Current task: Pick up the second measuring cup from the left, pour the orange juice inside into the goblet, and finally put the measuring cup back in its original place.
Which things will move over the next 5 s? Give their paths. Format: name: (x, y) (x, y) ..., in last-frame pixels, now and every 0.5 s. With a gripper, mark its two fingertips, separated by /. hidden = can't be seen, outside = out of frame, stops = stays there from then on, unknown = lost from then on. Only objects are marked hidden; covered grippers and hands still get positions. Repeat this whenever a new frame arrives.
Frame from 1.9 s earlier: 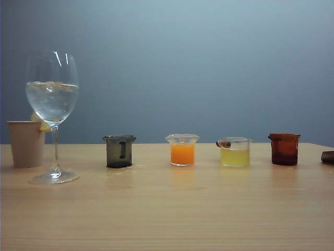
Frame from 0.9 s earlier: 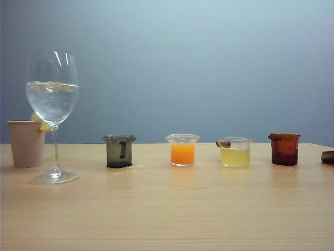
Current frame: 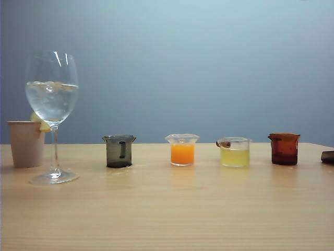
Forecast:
robot's right gripper: outside (212, 73)/(214, 73) (192, 131)/(194, 131) (180, 143)/(203, 145) (175, 154)/(213, 157) (171, 149)/(208, 153) (162, 158)/(200, 160) (155, 156)/(190, 158) (161, 155)/(196, 156) (170, 155)/(189, 156) (168, 155)/(188, 156)

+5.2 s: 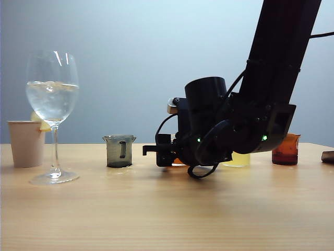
clear measuring cup for orange juice: (182, 150) (175, 123) (158, 79) (139, 56) (125, 50) (111, 45) (102, 43) (95, 48) (86, 48) (78, 43) (77, 40)
robot's right gripper: (164, 155)/(184, 155) (155, 131)/(175, 133) (144, 83)/(165, 86) (124, 60)/(145, 64) (103, 28)/(125, 35) (93, 42)/(115, 47) (87, 51)/(109, 53) (81, 56)/(102, 54) (77, 58)/(94, 49) (73, 54)/(87, 40) (76, 54)/(87, 38)

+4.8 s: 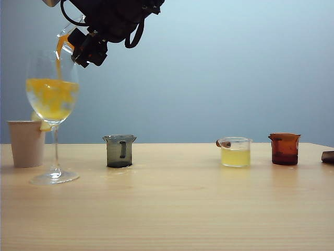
clear measuring cup for orange juice: (77, 41) (78, 37) (79, 34) (74, 28) (71, 24) (68, 17) (67, 15) (66, 15) (80, 16) (120, 18) (155, 50)
robot's right gripper: (75, 54)/(88, 39) (77, 51)/(87, 34) (81, 49)/(89, 31) (74, 41)/(81, 20) (74, 41)/(79, 18) (71, 33)/(72, 9) (71, 33)/(70, 8) (70, 33)/(66, 7) (69, 33)/(69, 8) (103, 31)/(120, 21) (141, 56)/(161, 54)

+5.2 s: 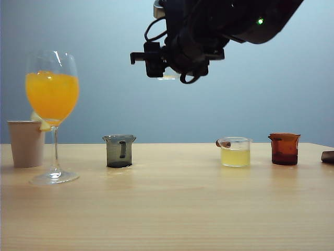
clear measuring cup for orange juice: (168, 63) (176, 107) (172, 136) (169, 143) (169, 147) (167, 150) stops
robot's right gripper: (154, 70)/(175, 70) (160, 113)/(180, 114) (159, 139)/(179, 139) (156, 150)/(176, 150) (153, 150)/(177, 151) (148, 150)/(179, 151) (160, 153)/(180, 153) (176, 151)/(178, 151) (186, 101)/(188, 101) (219, 73)/(220, 74) (263, 77)/(265, 78)

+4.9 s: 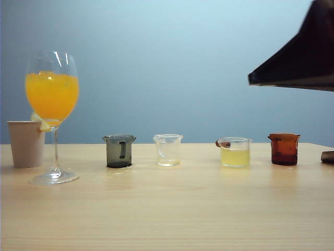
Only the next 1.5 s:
robot's right gripper: (252, 76)/(254, 77) (290, 91)/(291, 91) (310, 106)/(312, 106) (313, 106)/(314, 107)

